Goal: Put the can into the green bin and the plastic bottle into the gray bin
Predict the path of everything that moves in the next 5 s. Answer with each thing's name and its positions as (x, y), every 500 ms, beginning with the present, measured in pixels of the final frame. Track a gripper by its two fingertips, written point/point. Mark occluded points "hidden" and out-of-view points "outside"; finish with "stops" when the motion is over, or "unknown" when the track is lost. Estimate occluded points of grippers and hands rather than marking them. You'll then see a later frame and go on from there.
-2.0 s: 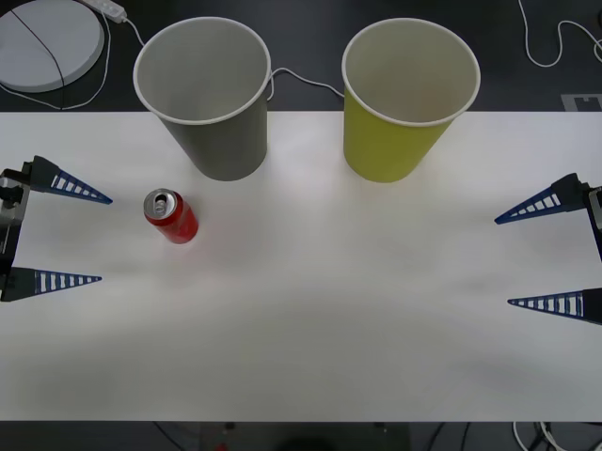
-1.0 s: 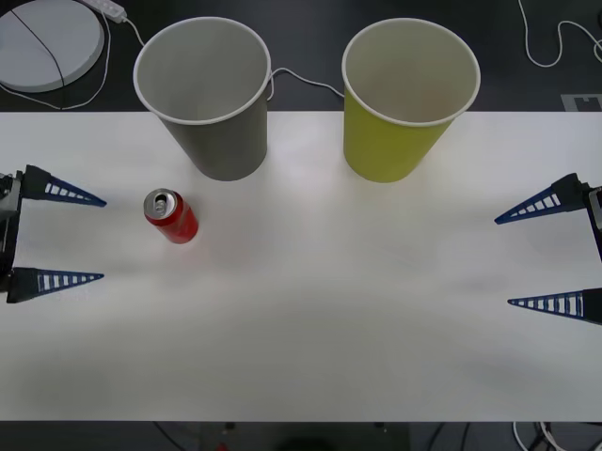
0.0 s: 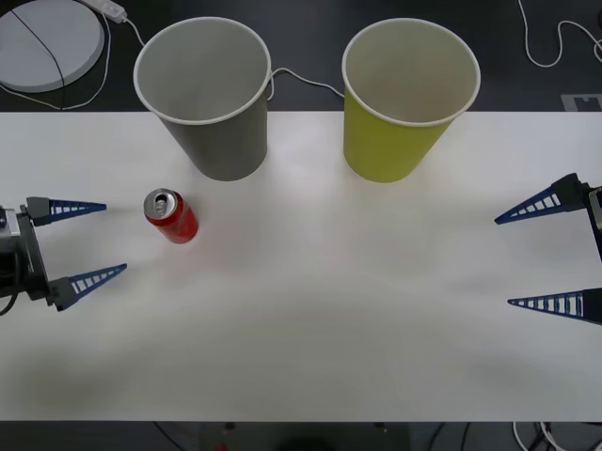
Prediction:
red soda can: (171, 216) (171, 216) (171, 216) (171, 216) (172, 217) (176, 217) (181, 215) (171, 216) (157, 219) (148, 216) (150, 196)
robot's left gripper: (126, 266)/(107, 211) (147, 260)/(124, 211) (164, 253)/(138, 207) (183, 245)/(155, 201) (202, 237)/(173, 195) (200, 228)/(185, 207) (194, 220)/(190, 214) (183, 223)/(179, 217) (165, 226)/(163, 218) (154, 225)/(152, 216) (154, 208)/(152, 198)

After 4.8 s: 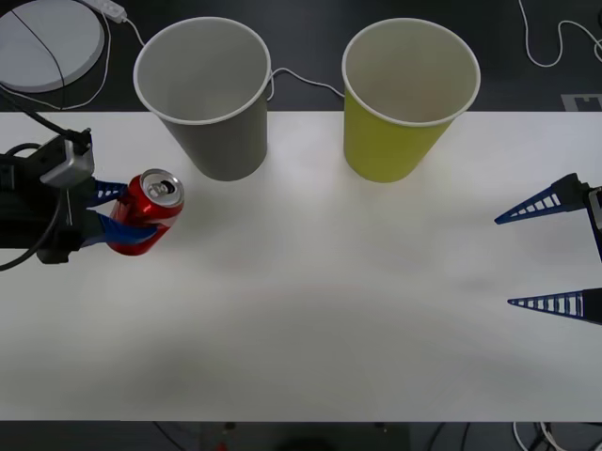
red soda can: (146, 212) (156, 171) (226, 112) (300, 53) (391, 22) (423, 10) (434, 29) (415, 108) (404, 116) (393, 125) (388, 129)
robot's left gripper: (154, 220)/(152, 211) (165, 180)/(162, 171) (218, 117)/(215, 108) (309, 64)/(305, 56) (401, 29)/(394, 22) (446, 7)/outside (464, 7)/outside (464, 19)/outside (372, 23)/outside (244, 44)/outside (161, 90)/(145, 32)

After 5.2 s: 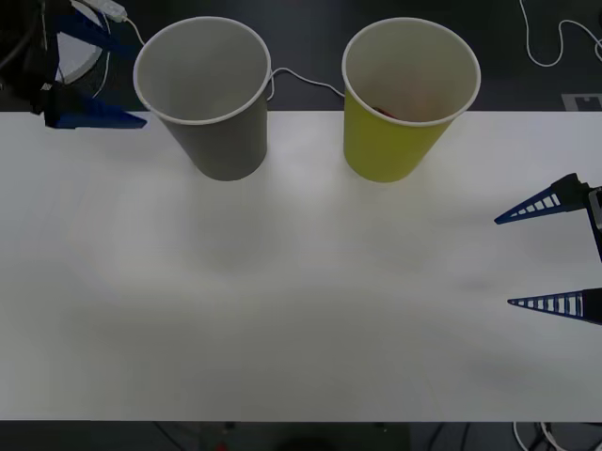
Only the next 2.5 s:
robot's left gripper: (141, 126)/(129, 63) (118, 215)/(122, 141) (117, 261)/(129, 187) (130, 282)/(144, 210) (147, 285)/(158, 216) (149, 283)/(158, 214)

